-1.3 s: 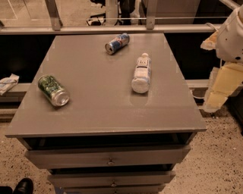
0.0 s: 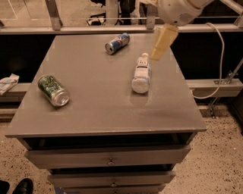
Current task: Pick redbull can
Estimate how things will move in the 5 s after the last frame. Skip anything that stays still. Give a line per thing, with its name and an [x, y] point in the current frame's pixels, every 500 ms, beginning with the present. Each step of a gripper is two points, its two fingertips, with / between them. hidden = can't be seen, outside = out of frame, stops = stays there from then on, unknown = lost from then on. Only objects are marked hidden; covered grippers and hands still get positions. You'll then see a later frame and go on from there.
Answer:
robot gripper: [154, 59]/[154, 53] [153, 58]/[152, 52] [148, 56]/[147, 50] [140, 51]/[139, 45] [132, 44]/[130, 39] [127, 41]/[123, 35] [127, 43]/[119, 36] [129, 45]/[115, 38] [130, 48]/[113, 40] [131, 50]/[112, 42] [130, 53]/[110, 44]

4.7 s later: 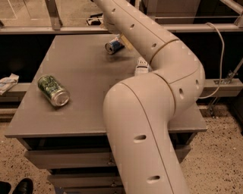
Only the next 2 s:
Red Bull can: [117, 44] [118, 44] [118, 44] [117, 38] [117, 29]
robot gripper: [131, 50]/[112, 42] [128, 52]/[111, 44] [121, 52]/[112, 45] [119, 47]/[111, 40] [118, 39]/[110, 32]

